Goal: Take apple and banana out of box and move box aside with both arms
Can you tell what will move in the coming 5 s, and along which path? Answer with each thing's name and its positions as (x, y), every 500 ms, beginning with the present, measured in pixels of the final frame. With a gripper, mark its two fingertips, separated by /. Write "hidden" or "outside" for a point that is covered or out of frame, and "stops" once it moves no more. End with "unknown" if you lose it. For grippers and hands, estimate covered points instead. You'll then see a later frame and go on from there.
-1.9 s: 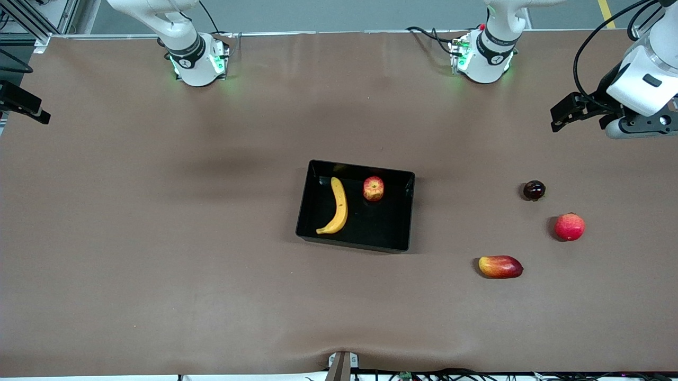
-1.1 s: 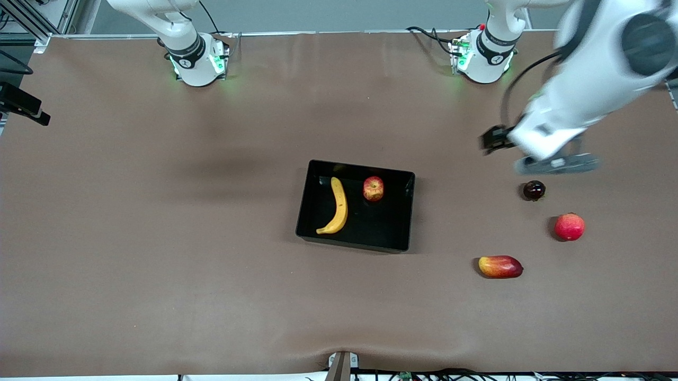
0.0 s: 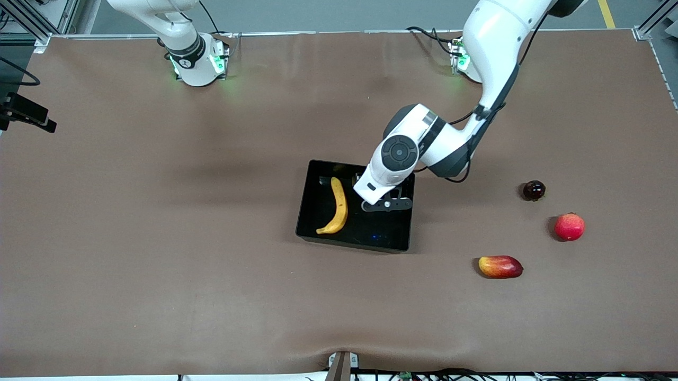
red-yellow apple: hidden hidden hidden (451, 215) (477, 218) (503, 222) (516, 223) stops
robot's left gripper: (362, 184)/(391, 182) (364, 187)/(385, 187) (369, 194)/(389, 194) (438, 211)/(462, 207) (508, 221)/(529, 216) (506, 224)/(526, 219) (504, 222)/(535, 218) (408, 195)/(440, 195) (342, 200)/(371, 201) (321, 201)/(349, 203) (322, 200)/(339, 202)
robot's right gripper: (9, 126)/(53, 128) (11, 128)/(55, 130) (19, 136)/(62, 137) (18, 136)/(62, 137) (18, 136)/(62, 137) (18, 136)/(62, 137) (18, 136)/(62, 138) (21, 156)/(64, 157) (38, 170)/(78, 173) (47, 189)/(84, 192) (81, 182)/(114, 184)

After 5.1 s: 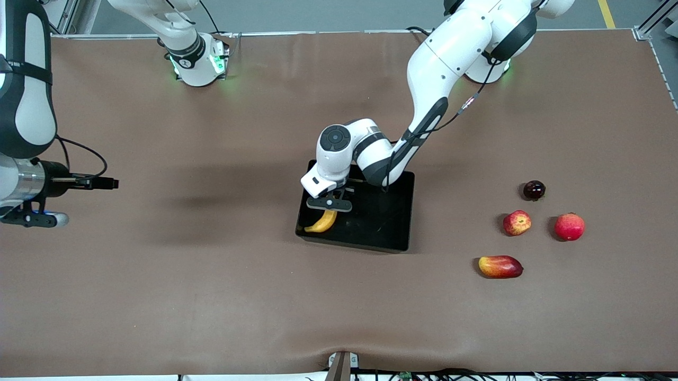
yellow banana: (327, 207) (346, 214) (396, 233) (490, 252) (545, 269) (547, 271) (538, 267) stops
black box: (356, 205) (353, 206) (353, 206) (353, 206) (353, 206) (345, 210) (327, 214) (231, 209) (147, 202) stops
robot's left gripper: (322, 201)/(337, 202) (330, 204)/(341, 205) (380, 219)/(393, 218) (495, 247)/(508, 247) (546, 265)/(559, 265) (543, 265)/(554, 265) (538, 265)/(560, 265) (569, 265)/(606, 264) (598, 221)/(641, 216) (593, 172)/(639, 170) (582, 138)/(627, 135)
robot's right gripper: (84, 181)/(116, 184) (116, 176)/(144, 182) (163, 184)/(192, 191) (246, 183)/(275, 190) (277, 191)/(304, 198) (301, 193)/(311, 196) (278, 197)/(280, 198) (175, 195)/(177, 195) (92, 196)/(93, 196) (97, 200)/(99, 200) (99, 199)/(104, 199)

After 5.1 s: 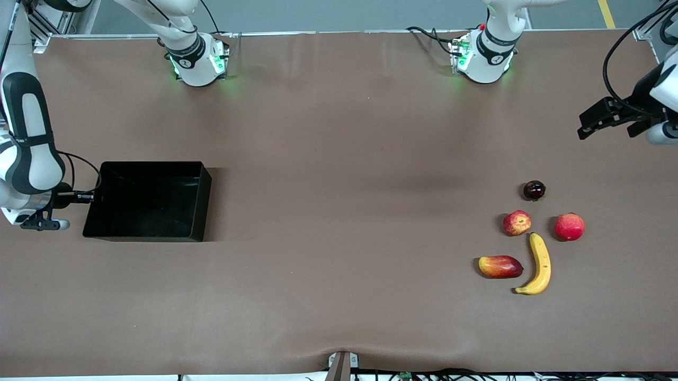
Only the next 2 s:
robot's left gripper: (581, 136)/(626, 134) (576, 137)/(621, 135) (579, 136)/(624, 133) (579, 136)/(624, 133) (563, 133)/(609, 132)
robot's right gripper: (98, 199)/(105, 199) (48, 200)/(73, 200) outside/(19, 189) (19, 172)/(65, 166) outside/(43, 116)

